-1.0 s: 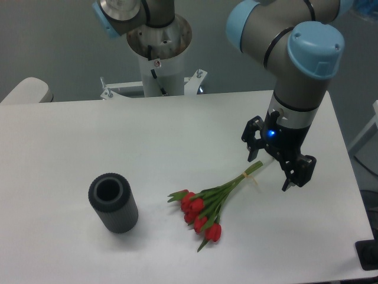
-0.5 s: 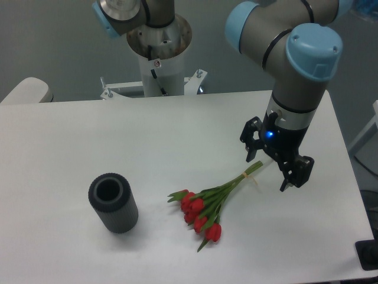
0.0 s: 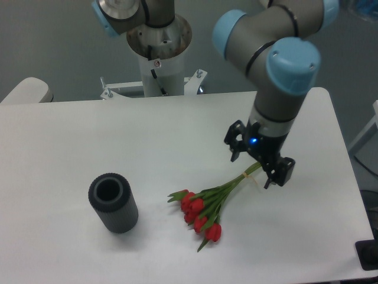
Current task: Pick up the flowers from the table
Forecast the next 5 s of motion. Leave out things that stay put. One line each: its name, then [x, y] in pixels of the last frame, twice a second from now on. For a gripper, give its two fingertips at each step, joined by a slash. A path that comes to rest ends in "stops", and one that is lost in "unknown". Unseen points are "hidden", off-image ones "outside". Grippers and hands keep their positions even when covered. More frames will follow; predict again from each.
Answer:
bouquet of red tulips: [215, 201] [215, 201] [215, 201] [215, 201] [215, 201] [215, 201] [215, 201] [214, 201] [214, 202] [217, 207] [206, 220]
gripper: [268, 183]/[237, 159] [246, 187]/[215, 170] [241, 195]/[213, 177] [238, 201]/[213, 182] [235, 200]/[209, 182] [232, 204]/[206, 188] [233, 205]/[207, 189] [230, 204]/[205, 188] [223, 202]/[213, 196] [228, 206]/[219, 200] [224, 222]/[213, 215]

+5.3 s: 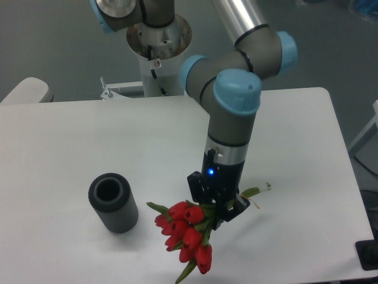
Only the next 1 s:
bouquet of red tulips: [200, 227] [217, 214] [232, 201]
gripper: [215, 228]/[204, 220] [236, 216]/[222, 208] [244, 209]/[229, 201]

